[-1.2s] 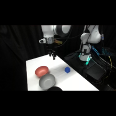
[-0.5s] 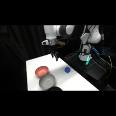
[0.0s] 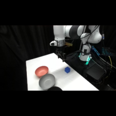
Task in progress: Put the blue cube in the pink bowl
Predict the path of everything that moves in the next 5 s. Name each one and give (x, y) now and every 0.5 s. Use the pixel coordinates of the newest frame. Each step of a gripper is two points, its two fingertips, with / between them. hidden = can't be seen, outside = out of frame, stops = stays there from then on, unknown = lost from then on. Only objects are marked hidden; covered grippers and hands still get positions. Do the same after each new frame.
blue cube: (67, 70) (67, 70) (67, 70) (67, 70) (67, 70) (68, 70) (68, 69) (68, 67) (67, 62) (65, 58) (62, 56)
black robot gripper: (59, 58)/(63, 61) (63, 61)/(68, 64) (65, 63)/(70, 67) (65, 65)/(70, 69) (66, 67)/(70, 71) (66, 69)/(70, 72) (67, 68)/(70, 70) (66, 66)/(69, 68) (65, 61)/(69, 63) (64, 56)/(67, 58) (60, 54)/(63, 56)

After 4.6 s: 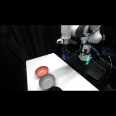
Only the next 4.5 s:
blue cube: (65, 57) (61, 55) (56, 55) (50, 54) (45, 56) (43, 60) (42, 64) (43, 68) (43, 72) (43, 72)
black robot gripper: (63, 55)/(67, 57) (59, 54)/(62, 56) (54, 53)/(57, 55) (49, 53)/(52, 55) (44, 55)/(47, 57) (42, 58)/(44, 61) (42, 62)/(43, 65) (42, 65)/(44, 68) (41, 64)/(43, 68) (41, 59)/(43, 62)

